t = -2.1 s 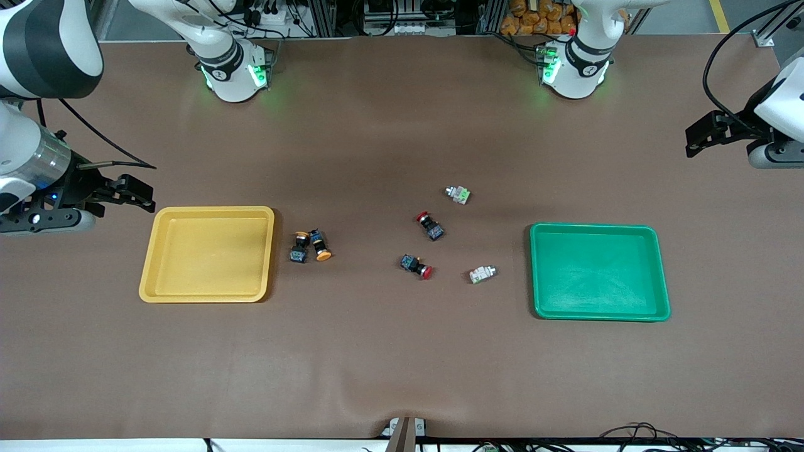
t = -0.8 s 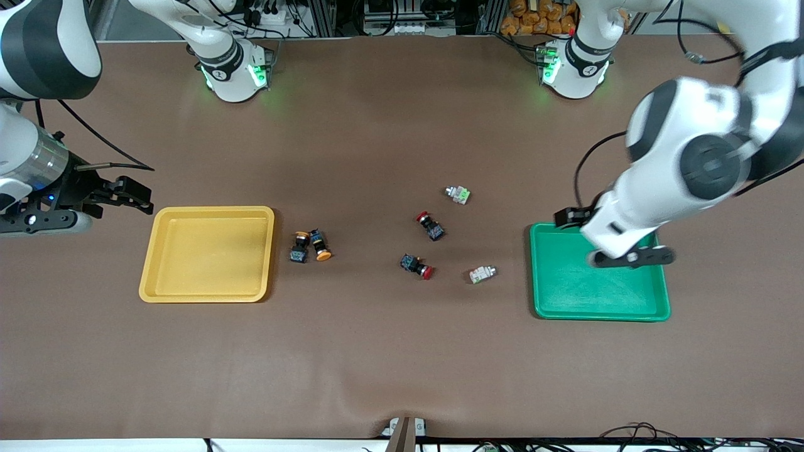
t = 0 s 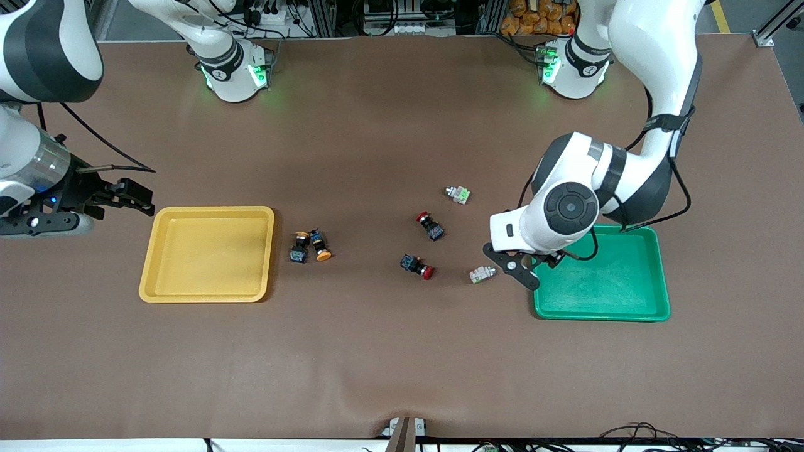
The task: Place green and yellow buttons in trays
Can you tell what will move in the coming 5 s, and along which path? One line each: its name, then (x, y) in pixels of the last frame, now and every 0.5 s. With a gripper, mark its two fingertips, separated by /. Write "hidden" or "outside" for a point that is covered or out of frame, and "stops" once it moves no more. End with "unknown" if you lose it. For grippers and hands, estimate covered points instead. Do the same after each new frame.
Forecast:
white button switch with orange tab: (482, 274) hidden (482, 274) (485, 274) (495, 277) (498, 277) hidden (629, 270) (632, 269) (624, 269) (620, 270)
robot's left gripper: (506, 232)/(538, 256) (485, 248)/(509, 275) (466, 257)/(489, 282) (465, 261)/(489, 284) (471, 271)/(483, 279) (475, 280)/(485, 287) (500, 293)/(513, 300) (599, 292)/(614, 292) (633, 275)/(647, 272) (613, 277)/(625, 274) (617, 278)/(628, 275)
robot's right gripper: (105, 215)/(151, 211) (158, 222)/(201, 222) (207, 217)/(249, 221) (238, 246)/(275, 251) (273, 261)/(307, 266) (277, 269)/(309, 273) (277, 262)/(309, 265) (279, 256)/(310, 258) (277, 262)/(308, 264) (278, 265)/(309, 265) (292, 263)/(311, 264)

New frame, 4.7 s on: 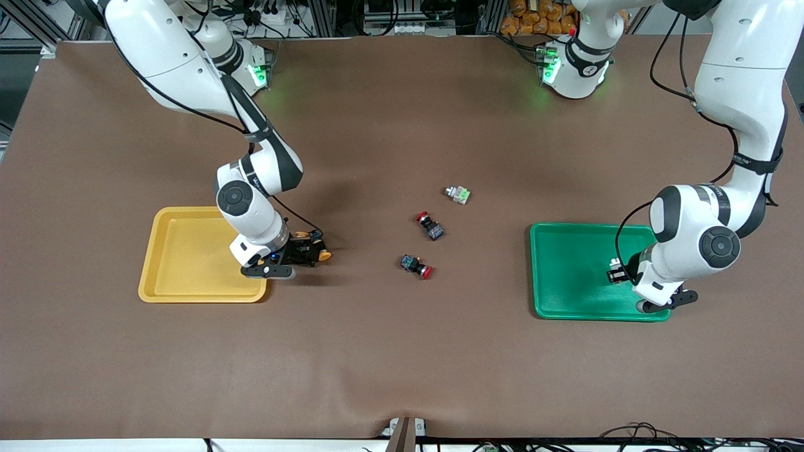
yellow-capped black button: (299, 246) (299, 246) (299, 246) (270, 247) (237, 247) (215, 249) (215, 253) (220, 260) (227, 265) stops
robot's left gripper: (611, 279)/(623, 275) (617, 278)/(629, 274) (613, 283)/(643, 273) (628, 288)/(662, 278) (618, 284)/(651, 273) (572, 254)/(604, 236) (523, 219)/(550, 195) (483, 204)/(501, 176) (455, 202)/(471, 175) (453, 204)/(468, 178) (454, 202)/(467, 180)
robot's right gripper: (282, 263)/(312, 264) (296, 263)/(310, 263) (295, 263)/(309, 263) (273, 249)/(289, 250) (237, 259)/(253, 258) (211, 264)/(226, 263) (211, 269)/(226, 267) (222, 280)/(236, 277) (223, 282)/(239, 279) (217, 283)/(244, 278) (214, 273)/(242, 266)

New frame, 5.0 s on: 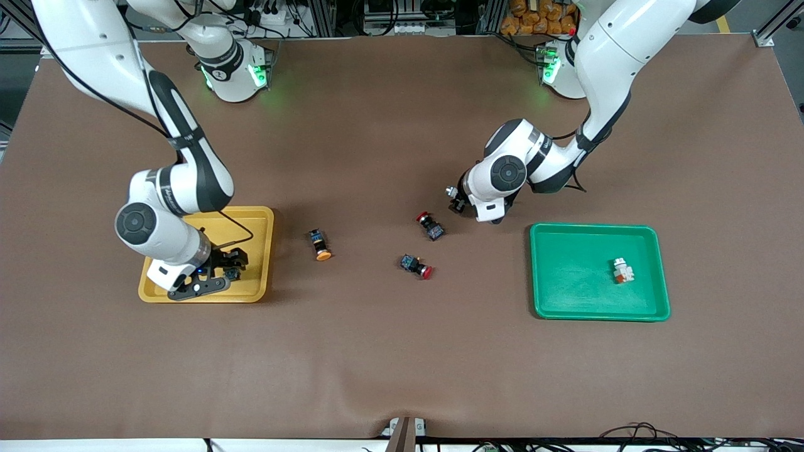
green and white button switch: (457, 195) (463, 195) (499, 224) (534, 252) (565, 262) (586, 267) (567, 264) (577, 266) stops
yellow-capped black button: (319, 245) (319, 245) (319, 245) (319, 245) (319, 245) (319, 245) (315, 247) (315, 247) (319, 246) (289, 238) (248, 240)
robot's left gripper: (454, 202)/(467, 180) (457, 200)/(464, 188) (479, 237)/(486, 223) (531, 265)/(539, 251) (582, 274)/(597, 265) (587, 271)/(604, 269) (570, 266)/(587, 267) (567, 281)/(604, 281) (607, 286)/(653, 283) (632, 233)/(685, 228) (667, 176)/(724, 175)
robot's right gripper: (214, 274)/(242, 267) (233, 263)/(262, 259) (286, 246)/(314, 245) (307, 237)/(335, 236) (308, 237)/(337, 236) (306, 244)/(334, 242) (295, 258)/(322, 254) (303, 257)/(325, 254) (315, 254)/(327, 253) (284, 243)/(296, 242) (248, 247)/(261, 246)

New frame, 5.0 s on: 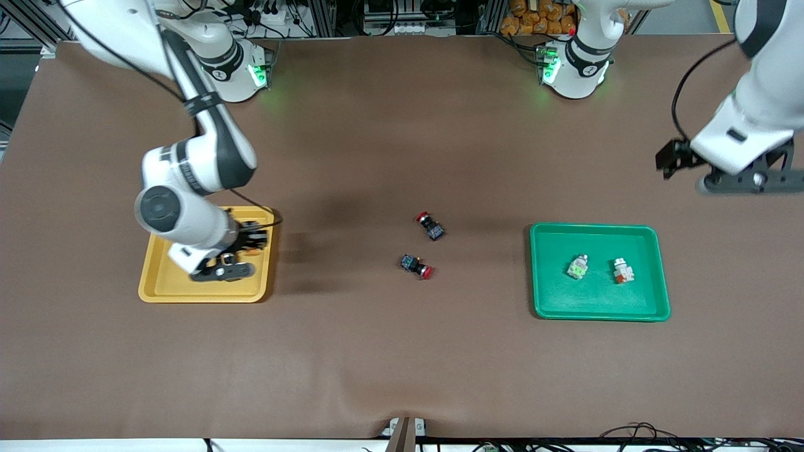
yellow-capped black button: (249, 240) (211, 246) (209, 261) (213, 268) stops
robot's left gripper: (667, 178)/(723, 176) (674, 125)/(733, 128) (663, 128)/(719, 134) (669, 150)/(724, 158) (679, 151)/(737, 159) (681, 161)/(738, 168) stops
robot's right gripper: (249, 247)/(262, 246) (207, 252)/(219, 250) (205, 266)/(217, 262) (212, 278)/(223, 274) (207, 282)/(227, 273) (203, 282)/(229, 270) (181, 278)/(210, 265) (156, 270)/(188, 256) (143, 252)/(179, 240) (133, 232)/(170, 221) (131, 214)/(169, 204)

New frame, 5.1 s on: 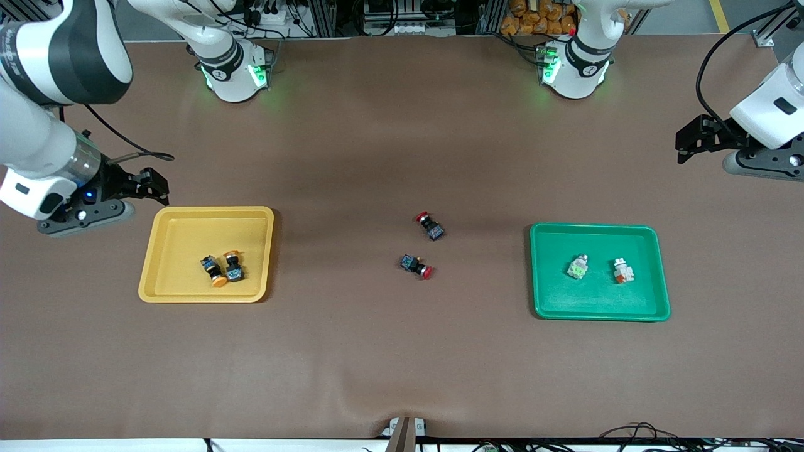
robot's left gripper: (681, 161)/(740, 168) (675, 160)/(733, 168) (673, 160)/(730, 167) (678, 162)/(734, 166) (674, 168)/(729, 168) (672, 168)/(727, 168) (667, 168)/(721, 168) (665, 168)/(719, 169) (663, 169)/(718, 170) (654, 168)/(708, 170) (653, 168)/(707, 170)
robot's right gripper: (127, 212)/(165, 201) (100, 195)/(142, 186) (50, 184)/(94, 179) (44, 181)/(88, 177) (47, 181)/(91, 176) (56, 167)/(101, 164) (57, 166)/(101, 164) (46, 165)/(91, 163) (33, 158)/(80, 156) (33, 157)/(80, 155) (38, 152)/(85, 150)

